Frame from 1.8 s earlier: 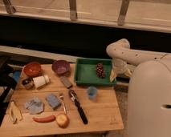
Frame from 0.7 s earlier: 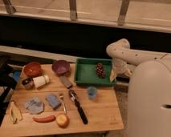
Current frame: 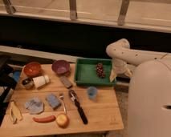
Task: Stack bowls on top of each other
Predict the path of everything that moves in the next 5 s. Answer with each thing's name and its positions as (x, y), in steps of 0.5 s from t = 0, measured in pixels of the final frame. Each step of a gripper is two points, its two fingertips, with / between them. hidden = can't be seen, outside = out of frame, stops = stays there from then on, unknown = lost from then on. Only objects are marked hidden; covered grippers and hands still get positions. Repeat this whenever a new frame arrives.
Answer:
robot's right gripper: (113, 81)/(132, 78) (109, 77)/(127, 73) (109, 77)/(127, 73) (104, 76)/(122, 71) (103, 75)/(121, 69) (86, 66)/(104, 60) (72, 62)/(89, 55) (72, 63)/(90, 57) (60, 64)/(77, 58) (49, 62)/(65, 56) (48, 63)/(65, 56)

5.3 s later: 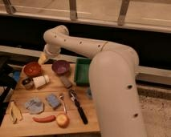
red bowl: (33, 70) (33, 70) (33, 70) (33, 70) (33, 70) (33, 70) (31, 71) (26, 73) (24, 70) (28, 60) (41, 57)
white plastic jar: (41, 81) (41, 81) (41, 81) (41, 81) (41, 82) (41, 81) (41, 81) (43, 84) (47, 88) (47, 88) (46, 87)
small metal cup: (28, 83) (28, 83) (28, 83) (28, 83) (28, 83) (28, 83) (28, 84) (28, 86) (30, 89) stops
robot's right gripper: (43, 63)/(59, 57) (30, 64)/(45, 58) (28, 64)/(44, 59) (31, 67)/(46, 61) (31, 68)/(46, 64) (31, 70)/(45, 66) (32, 72)/(41, 70) (35, 72)/(37, 72) (34, 66)/(34, 66) (37, 55)/(38, 55) (54, 53)/(54, 52)

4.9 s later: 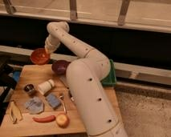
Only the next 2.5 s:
red bowl: (40, 57) (46, 59) (52, 62) (56, 64) (58, 66) (60, 67)
robot's right gripper: (51, 53)/(52, 52) (64, 55)/(64, 54) (64, 60)/(69, 59) (59, 62)/(72, 61) (59, 61)/(74, 60) (59, 61)/(74, 60)

